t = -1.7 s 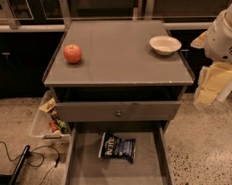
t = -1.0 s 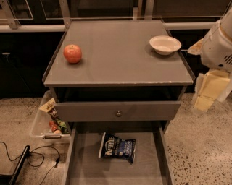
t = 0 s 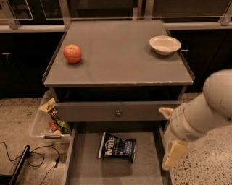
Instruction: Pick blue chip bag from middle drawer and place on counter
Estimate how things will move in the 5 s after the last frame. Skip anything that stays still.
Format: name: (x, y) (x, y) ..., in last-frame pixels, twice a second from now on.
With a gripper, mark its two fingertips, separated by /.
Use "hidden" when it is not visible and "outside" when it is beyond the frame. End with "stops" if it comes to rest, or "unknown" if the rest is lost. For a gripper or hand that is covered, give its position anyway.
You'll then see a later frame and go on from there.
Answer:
robot gripper: (159, 110)/(165, 168) (157, 114)/(163, 170) (149, 125)/(154, 177) (140, 134)/(139, 178) (136, 137)/(133, 178) (134, 137)/(129, 176) (131, 136)/(124, 172) (129, 136)/(122, 169) (126, 136)/(120, 166) (123, 139)/(118, 161) (123, 142)/(118, 155)

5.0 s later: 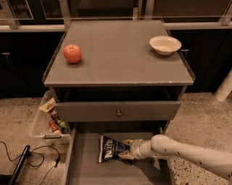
blue chip bag: (116, 150) (116, 150) (121, 147) (128, 141) (134, 136) (137, 124) (136, 118) (134, 103) (130, 69) (132, 55) (132, 47)
robot gripper: (123, 142)/(118, 155) (123, 142)/(119, 154) (127, 138)/(123, 150) (134, 133)/(130, 144) (141, 128)/(137, 139) (144, 115)/(142, 128) (142, 108)/(140, 122) (140, 91)/(138, 107) (138, 55)/(136, 73) (140, 40)/(138, 60) (139, 34)/(137, 52)

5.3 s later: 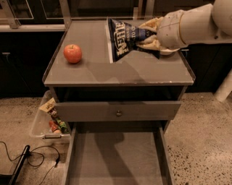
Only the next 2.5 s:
blue chip bag: (132, 39) (131, 44) (130, 48) (134, 55) stops
robot gripper: (139, 27)/(136, 44) (138, 32)/(135, 48) (137, 37)/(133, 51) (139, 43)/(136, 57) (139, 44)/(136, 58) (139, 44)/(135, 59)

